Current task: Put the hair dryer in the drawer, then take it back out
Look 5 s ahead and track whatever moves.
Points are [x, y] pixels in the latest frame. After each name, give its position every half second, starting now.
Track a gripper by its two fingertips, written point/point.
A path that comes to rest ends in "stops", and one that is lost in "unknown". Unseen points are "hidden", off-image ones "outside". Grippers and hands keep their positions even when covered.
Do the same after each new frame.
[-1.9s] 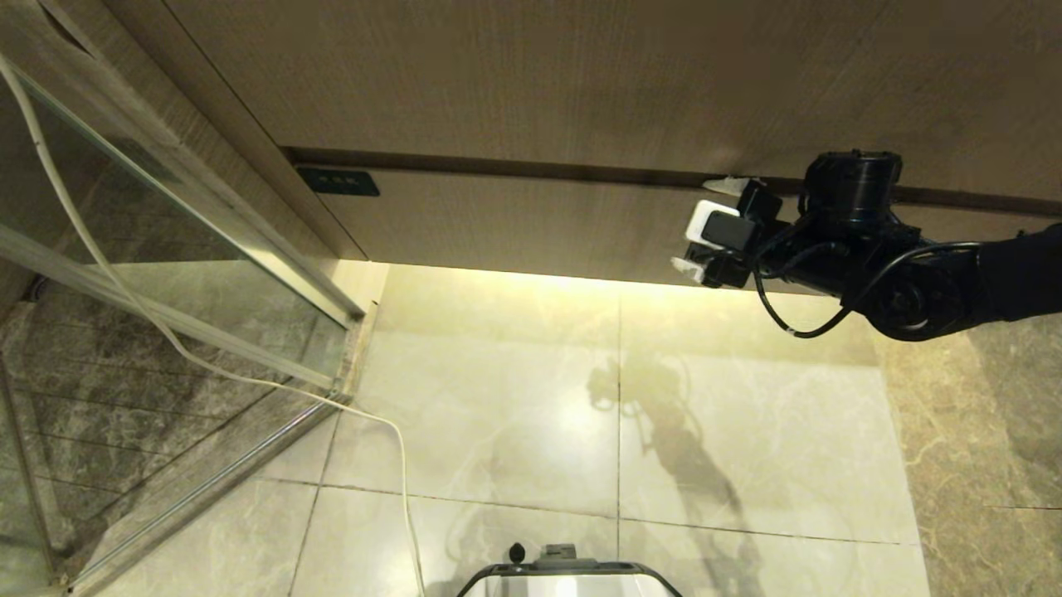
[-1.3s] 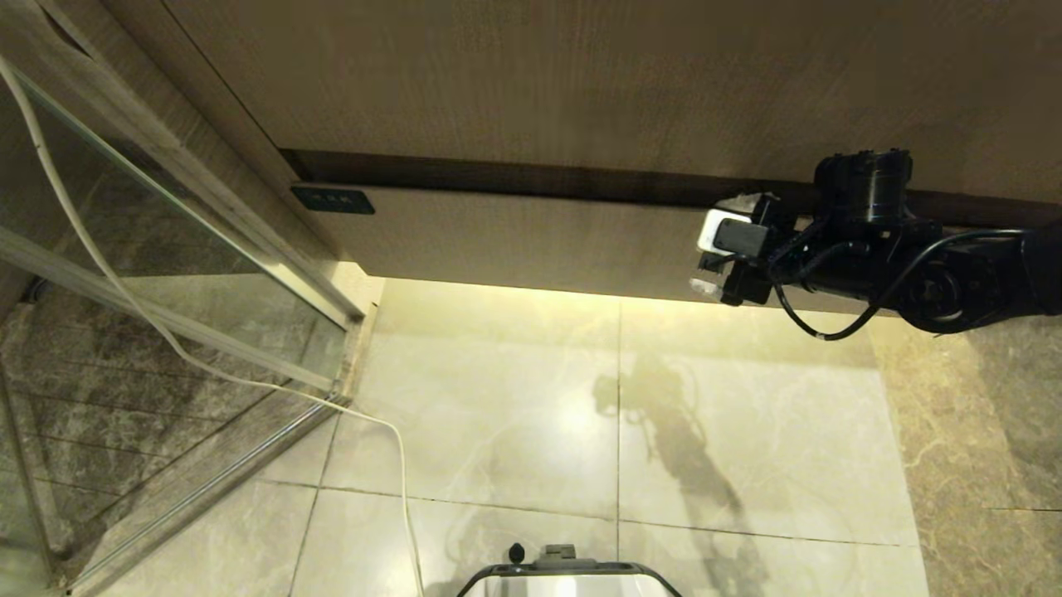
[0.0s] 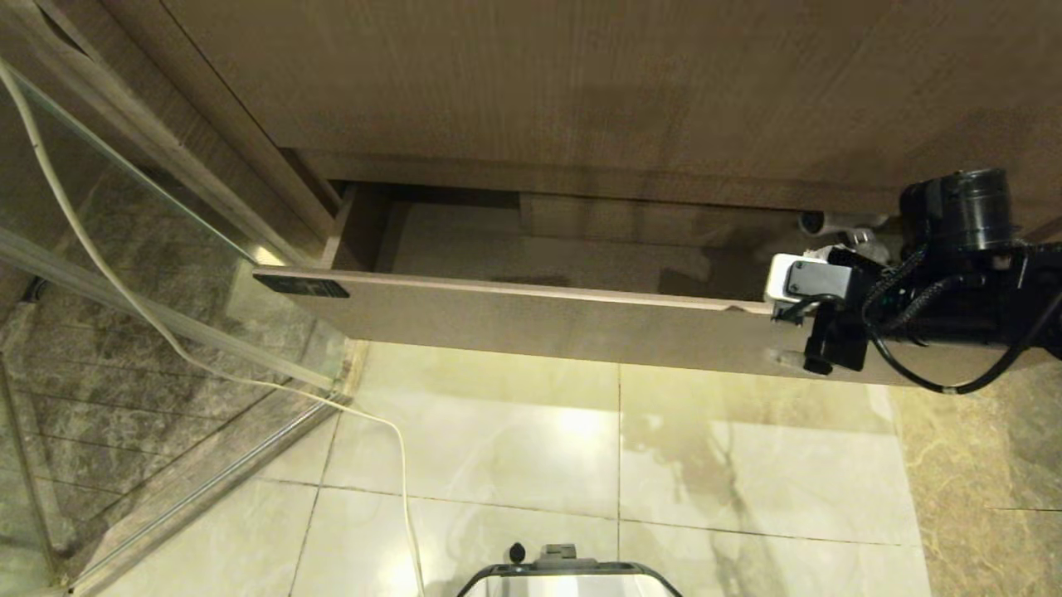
wooden drawer: [644, 279] [647, 300] [648, 318] [649, 331] [650, 340] stops
white hair dryer with cord: [853, 250] [868, 281] [878, 309] [884, 330] [888, 345] [891, 358] [891, 358] [891, 358] [891, 358] [893, 356] [904, 346]
robot's right gripper: [762, 351]/[782, 266] [840, 432]/[871, 329] [914, 450]/[946, 387] [1010, 442]/[1012, 440] [995, 379]/[1030, 365] [939, 355]/[1013, 338] [899, 371]/[975, 361] [858, 355]/[926, 345] [853, 352]/[919, 342] [875, 348]/[900, 343] [886, 330]/[912, 325]

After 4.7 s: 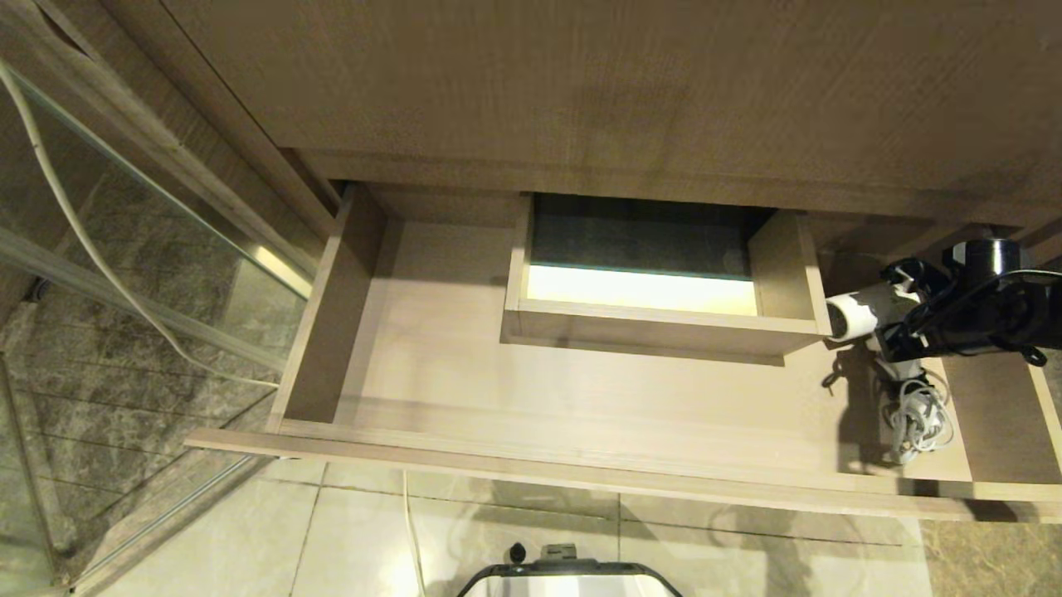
wooden drawer: [650, 348] [650, 348] [650, 348] [650, 348] [650, 348] [650, 348] [650, 351] [648, 361] [641, 373] [633, 383] [624, 388]
white hair dryer with cord: [894, 355] [908, 341] [952, 320] [994, 299] [1024, 281] [1054, 262] [1048, 293] [1031, 382] stops
robot's right gripper: [878, 342]/[902, 337] [892, 324]/[919, 319] [939, 303]/[969, 294] [1001, 282]/[1037, 271] outside outside outside outside outside stops

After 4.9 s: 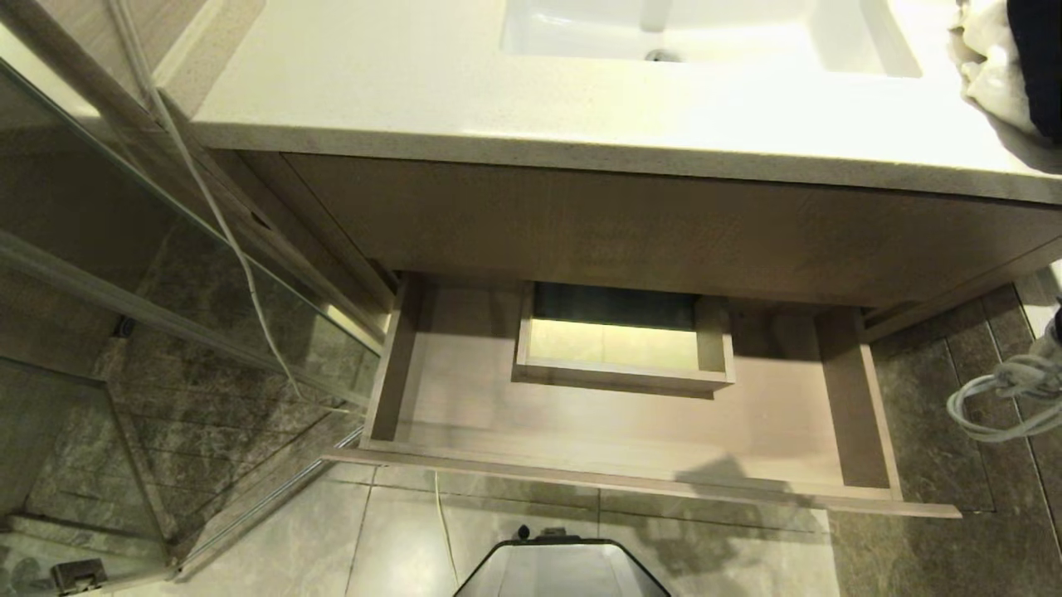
wooden drawer: [624, 388] [622, 390] [582, 393] [540, 397] [513, 401] [592, 411] [671, 422] [722, 435] [759, 453] [767, 488] [775, 524]
white hair dryer with cord: [1029, 380] [1029, 383] [1029, 385] [1029, 387] [1029, 388] [1029, 385] [1029, 382] [1028, 382] [1027, 383] [1030, 388] [1034, 410]

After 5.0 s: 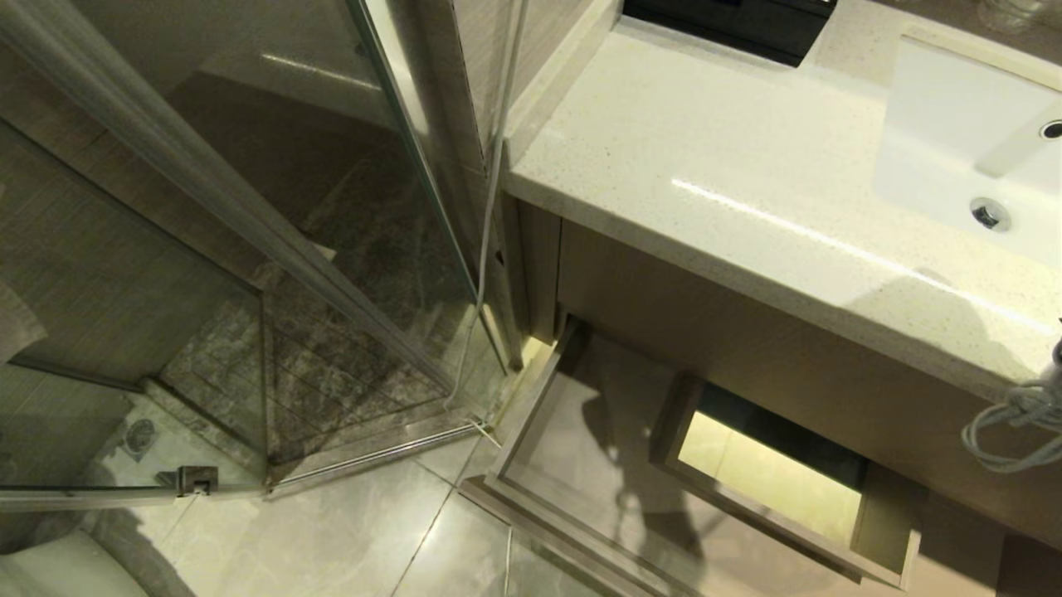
wooden drawer: [775, 524] [780, 536] [780, 536] [780, 536] [780, 536] [780, 536] [780, 536] [780, 536] [780, 536] [774, 511] [767, 486]
white hair dryer with cord: [1034, 410] [1040, 430] [1029, 171] [914, 163] [798, 156] [777, 147] [765, 146] [773, 149] [773, 149] [759, 116] [746, 83]
robot's right gripper: outside outside outside [835, 137]/[862, 105] [779, 148]/[805, 119] [754, 137]/[780, 112] [738, 133]/[792, 85] [825, 139]/[909, 70] [990, 104]/[1044, 64] outside outside

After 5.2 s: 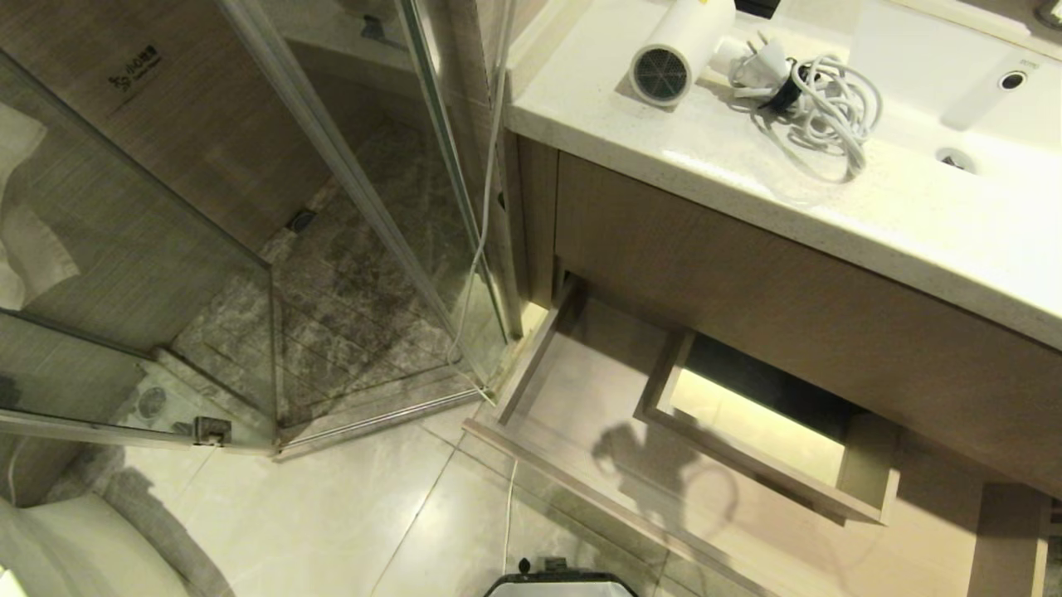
wooden drawer: [765, 476] [757, 437] [752, 401] [758, 387] [767, 376] [781, 364] [797, 367] [817, 374] [838, 380] [777, 369] [694, 357]
white hair dryer with cord: [740, 70] [723, 35] [712, 4] hidden hidden hidden hidden hidden hidden hidden hidden

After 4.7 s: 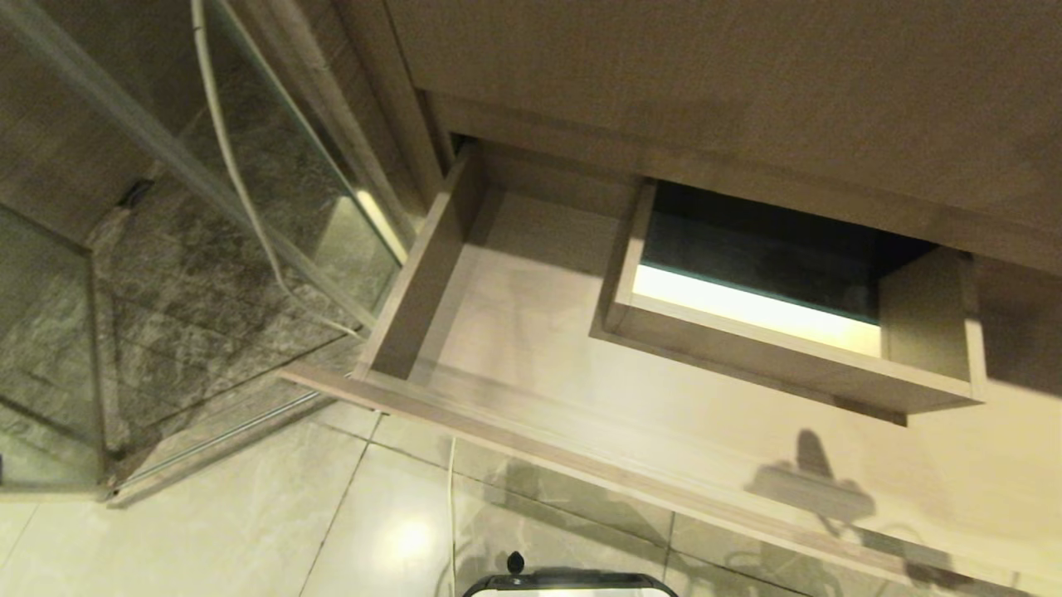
wooden drawer: [747, 363] [669, 353] [601, 345] [601, 345] [601, 345] [601, 341] [600, 316] [599, 263] [597, 223] stops
robot's right gripper: outside outside outside outside outside outside [1026, 432]/[1029, 431] [1012, 265]/[1016, 264] [1039, 359]/[1042, 358] outside outside

